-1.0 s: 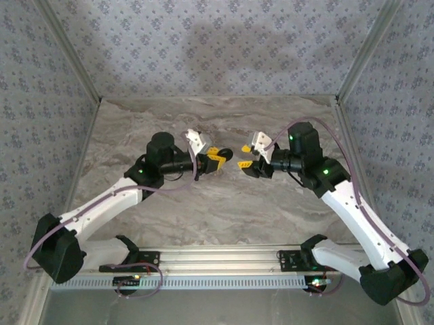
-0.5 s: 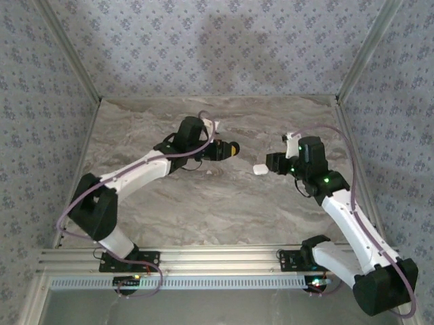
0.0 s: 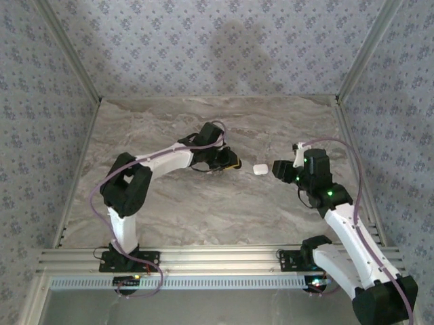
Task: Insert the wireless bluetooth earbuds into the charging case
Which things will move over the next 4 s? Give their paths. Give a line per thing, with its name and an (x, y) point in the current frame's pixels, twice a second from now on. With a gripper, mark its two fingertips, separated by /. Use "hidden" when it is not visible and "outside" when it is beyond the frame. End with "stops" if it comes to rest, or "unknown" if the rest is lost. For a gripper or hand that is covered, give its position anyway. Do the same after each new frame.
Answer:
round black charging case: (235, 163) (239, 164) (241, 169) (241, 171) stops
robot's left gripper: (234, 165)/(237, 164) (240, 168)/(242, 167) (241, 171)/(244, 169) (240, 174)/(244, 172) (235, 177)/(244, 173) (210, 167)/(224, 163) (120, 159)/(145, 151) (112, 169)/(137, 164) (121, 161)/(144, 158)
robot's right gripper: (275, 163)/(284, 164) (275, 163)/(284, 164) (275, 163)/(284, 164) (275, 163)/(284, 164) (277, 163)/(286, 164) (279, 163)/(290, 165) (281, 166)/(305, 167) (287, 157)/(311, 157) (282, 163)/(305, 161)

